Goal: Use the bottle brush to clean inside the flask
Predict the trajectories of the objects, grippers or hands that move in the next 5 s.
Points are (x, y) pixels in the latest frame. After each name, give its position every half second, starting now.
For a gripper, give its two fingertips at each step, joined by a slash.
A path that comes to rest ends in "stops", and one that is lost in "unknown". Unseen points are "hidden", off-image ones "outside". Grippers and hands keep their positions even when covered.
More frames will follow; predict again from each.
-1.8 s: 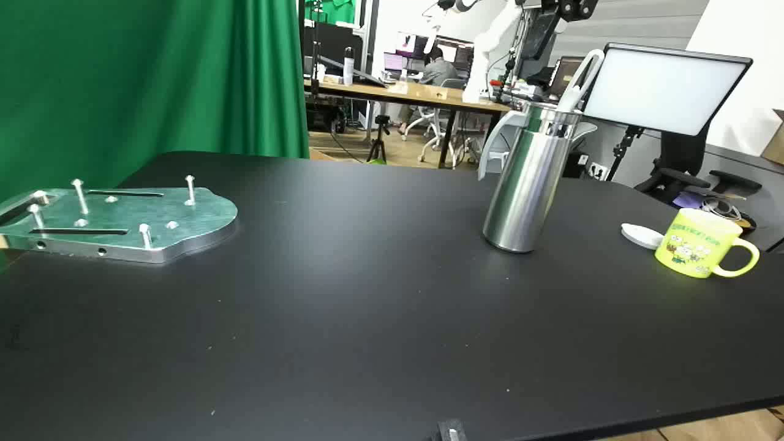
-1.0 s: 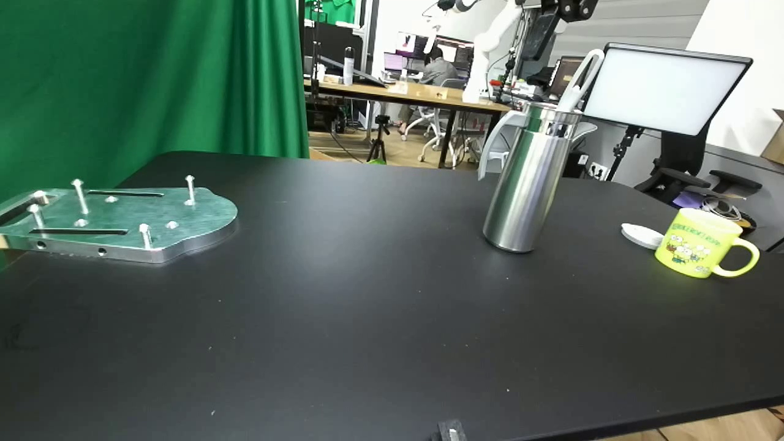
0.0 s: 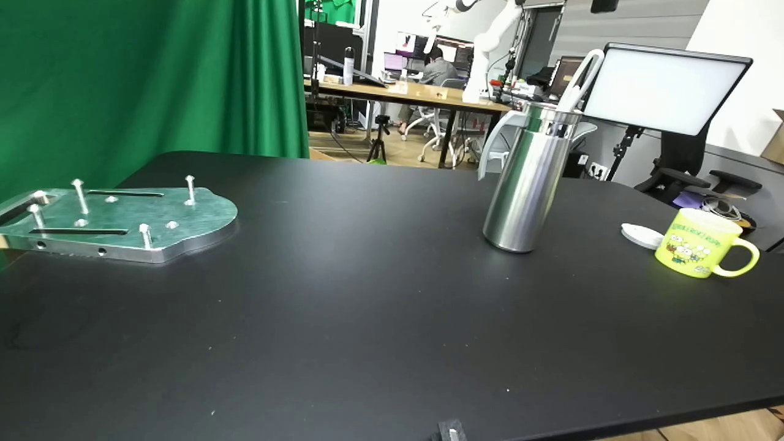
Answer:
black robot gripper: (601, 11)/(539, 0) outside outside outside outside outside (626, 43)/(632, 13) (614, 60)/(630, 43) (603, 65)/(622, 59) (594, 58)/(607, 58) (592, 62)/(599, 63)

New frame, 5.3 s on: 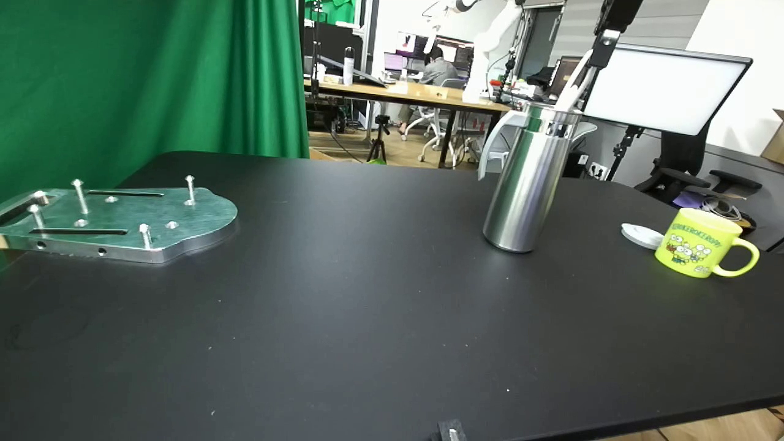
white bottle brush: (554, 134) (555, 123) (564, 99) (574, 73) (579, 90) (572, 107) (566, 105) (554, 112) (545, 137) (548, 114) (576, 44)
black robot gripper: (594, 65)/(598, 66) (601, 51)/(605, 52) outside outside outside (615, 28)/(619, 28) (607, 15)/(611, 15) (590, 27)/(594, 27) (577, 61)/(581, 62) (584, 31)/(587, 31) outside

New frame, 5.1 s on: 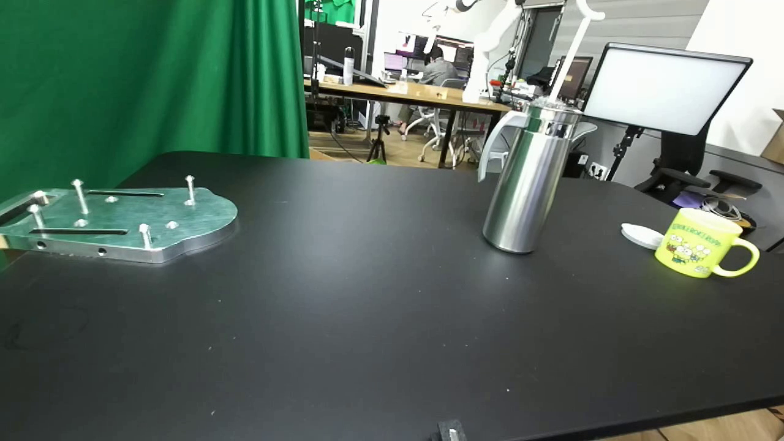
white bottle brush: (579, 34) (573, 88) (573, 83) (574, 62) (574, 48) (571, 76) (556, 115) (561, 92) (573, 58) (570, 78) (564, 116)
black robot gripper: outside (609, 6)/(612, 6) outside outside outside outside (597, 38)/(600, 38) (603, 16)/(607, 16) outside outside (603, 44)/(608, 44)

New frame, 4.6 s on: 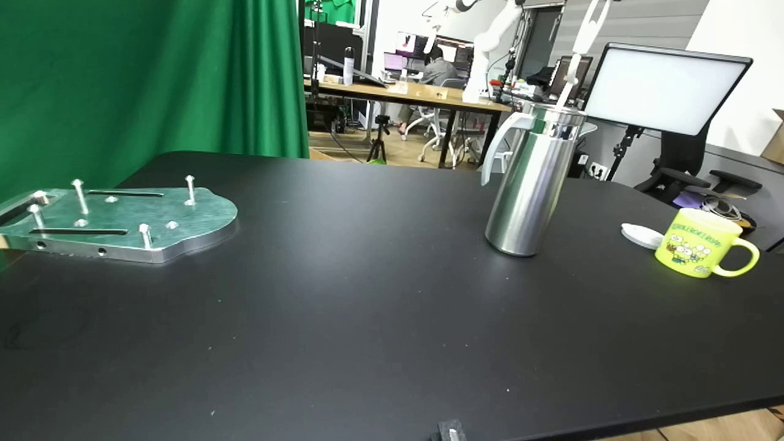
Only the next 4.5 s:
white bottle brush: (567, 88) (563, 123) (574, 85) (585, 47) (579, 92) (573, 135) (572, 131) (573, 95) (578, 75) (578, 105)
stainless steel flask: (533, 180) (536, 184) (537, 184) (537, 184) (543, 188) (549, 191) stops
black robot gripper: outside (603, 44)/(608, 44) outside outside outside (614, 55)/(618, 55) (612, 51)/(617, 51) (617, 11)/(622, 10) outside (626, 17)/(632, 16)

